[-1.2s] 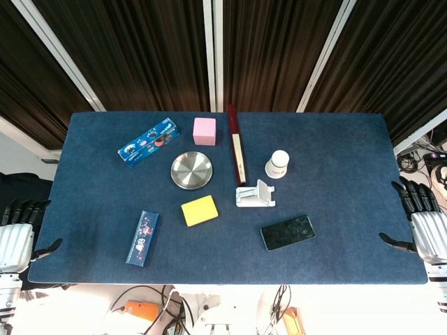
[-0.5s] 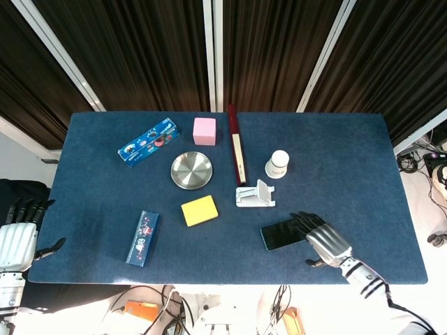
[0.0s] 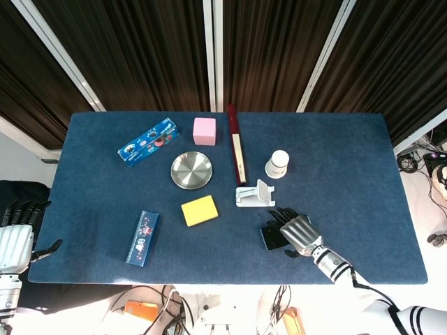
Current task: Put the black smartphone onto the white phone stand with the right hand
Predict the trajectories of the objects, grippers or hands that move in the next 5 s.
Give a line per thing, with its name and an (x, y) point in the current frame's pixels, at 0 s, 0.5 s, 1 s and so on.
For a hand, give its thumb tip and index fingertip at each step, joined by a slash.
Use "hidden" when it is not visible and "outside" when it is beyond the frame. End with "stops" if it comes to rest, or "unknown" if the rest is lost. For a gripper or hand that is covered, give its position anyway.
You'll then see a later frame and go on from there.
black smartphone: (288, 232) (287, 232) (287, 232) (283, 232) (279, 227) (280, 199) (270, 185) (263, 183) (261, 184) (261, 187) (261, 188)
right robot hand: (284, 252)/(266, 222) (280, 247)/(263, 211) (279, 246)/(266, 213) (274, 246)/(263, 218) (271, 241)/(256, 213) (273, 212)/(268, 179) (264, 195)/(263, 162) (258, 194)/(257, 162) (256, 195)/(253, 164) (256, 199)/(254, 167) (256, 201)/(254, 166)

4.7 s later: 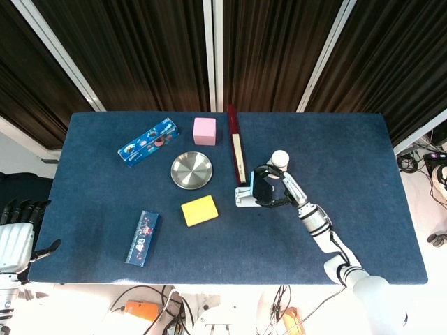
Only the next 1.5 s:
right robot hand: (256, 202)/(254, 170) (257, 201)/(254, 164) (271, 200)/(269, 157) (290, 199)/(291, 151)

